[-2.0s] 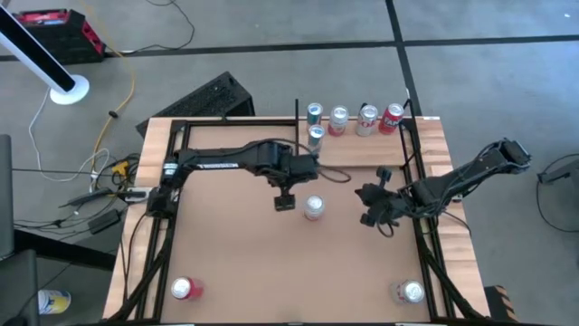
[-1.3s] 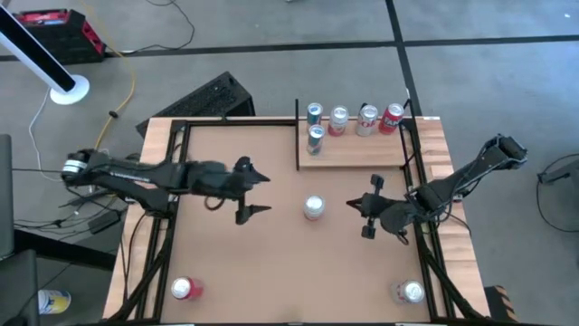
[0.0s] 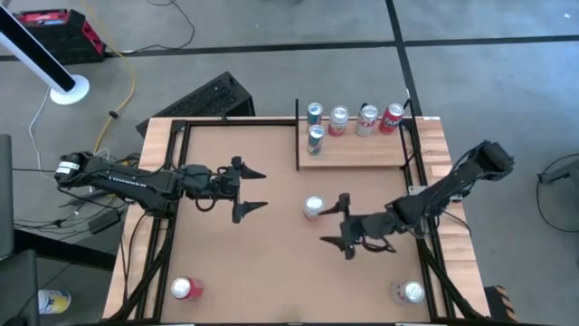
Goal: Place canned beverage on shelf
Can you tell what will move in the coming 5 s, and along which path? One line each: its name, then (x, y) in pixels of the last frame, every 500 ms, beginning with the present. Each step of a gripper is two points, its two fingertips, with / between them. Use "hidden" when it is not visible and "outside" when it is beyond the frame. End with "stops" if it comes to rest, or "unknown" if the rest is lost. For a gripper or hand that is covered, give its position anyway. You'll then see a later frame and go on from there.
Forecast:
silver can with red band: (313, 208) (313, 208) (313, 208) (313, 207) (313, 207) (313, 206) (313, 206) (314, 205) (326, 191) (337, 162) (338, 149)
robot's right gripper: (320, 237)/(317, 214) (312, 218)/(314, 195) (313, 212)/(316, 190) (310, 212)/(313, 191) (313, 210)/(315, 191) (312, 213)/(314, 193) (311, 208)/(314, 186) (310, 213)/(313, 191) (320, 202)/(321, 184) (335, 166)/(339, 149) (335, 150)/(339, 135)

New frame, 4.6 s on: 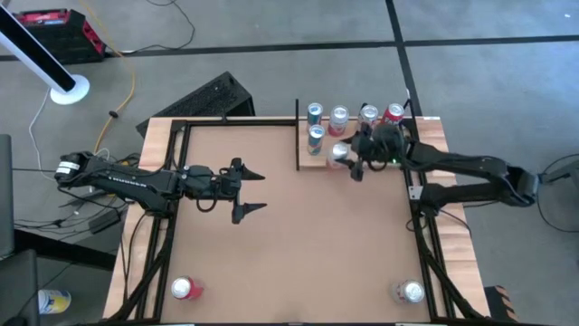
silver can with red band: (338, 156) (338, 148) stops
robot's right gripper: (335, 159)/(339, 143) (336, 149)/(340, 134) (336, 147)/(342, 128) (344, 167)/(347, 149) (339, 162)/(339, 161) (339, 152)/(339, 152) (335, 162)/(335, 160) (377, 247)/(377, 246) (417, 280)/(418, 278) (418, 287)/(420, 285) (415, 287)/(422, 278)

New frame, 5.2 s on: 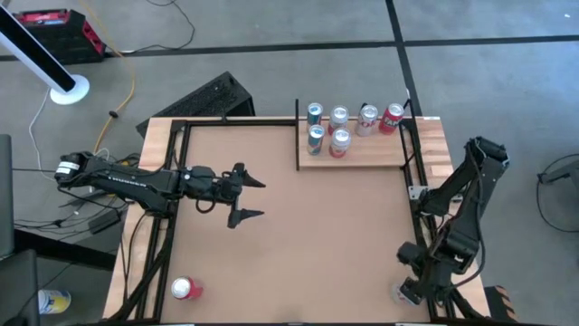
silver Diet Coke can: (407, 292) (405, 292) hidden hidden hidden (384, 241) (371, 209) (369, 202) stops
robot's right gripper: (413, 294)/(424, 280) (412, 301)/(427, 285) (407, 304)/(424, 288) (405, 305)/(421, 287) (405, 290)/(417, 274) (383, 245)/(389, 227) (368, 216)/(375, 199) (363, 207)/(372, 188) (356, 196)/(365, 176) (357, 199)/(371, 182) (358, 196)/(374, 181)

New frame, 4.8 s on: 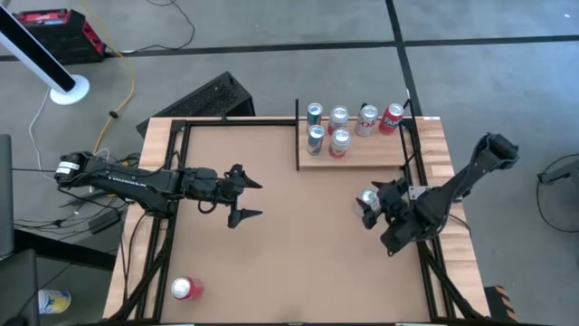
silver Diet Coke can: (368, 202) (368, 202) (369, 201) (370, 200) (379, 187) (388, 167) (379, 160) (372, 152) (369, 147) stops
robot's right gripper: (356, 197)/(371, 182) (360, 198)/(377, 184) (360, 198)/(377, 186) (363, 196)/(375, 187) (372, 182)/(384, 174) (382, 162)/(395, 154) (376, 155)/(390, 148) (368, 144)/(382, 137) (363, 138)/(377, 131) (360, 137)/(373, 130) (359, 136)/(377, 127)

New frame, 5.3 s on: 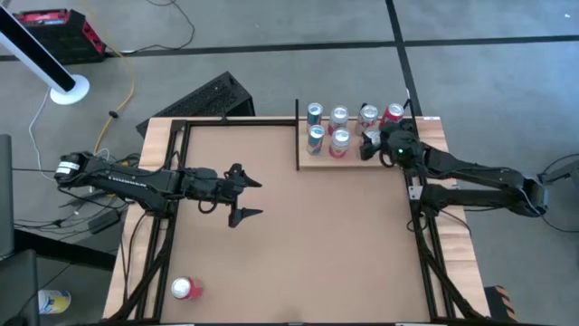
robot's left gripper: (263, 186)/(263, 210) (263, 186)/(263, 210) (263, 186)/(263, 210) (263, 186)/(263, 210) (263, 186)/(263, 210) (263, 186)/(263, 210) (263, 186)/(264, 210) (238, 214)/(237, 236) (216, 258)/(222, 283) (183, 267)/(198, 291) (179, 268)/(194, 291)
robot's right gripper: (362, 132)/(381, 123) (350, 170)/(360, 158) (366, 161)/(366, 161) (374, 150)/(375, 149) (370, 155)/(370, 154) (376, 141)/(376, 141) (368, 154)/(368, 154) (350, 197)/(350, 196) (340, 210)/(341, 209) (338, 213)/(339, 213) (340, 220)/(340, 220)

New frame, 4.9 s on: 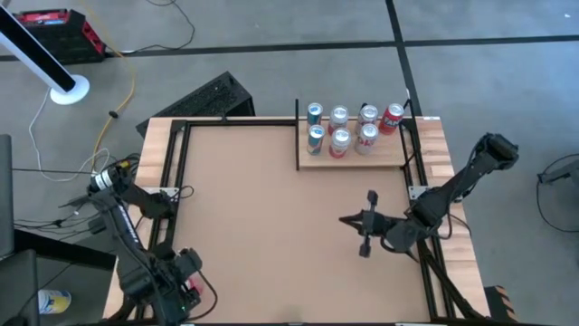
red soda can: (186, 289) (188, 289) (189, 289) (190, 289) (209, 272) (255, 230) (274, 206) (277, 196) (282, 195) stops
robot's left gripper: (178, 266)/(193, 290) (181, 272)/(194, 296) (184, 279)/(196, 302) (184, 280)/(196, 302) (187, 280)/(195, 296) (248, 234)/(255, 246) (279, 190)/(288, 201) (274, 192)/(284, 205) (273, 189)/(285, 205) (257, 173)/(266, 194) (239, 171)/(250, 192)

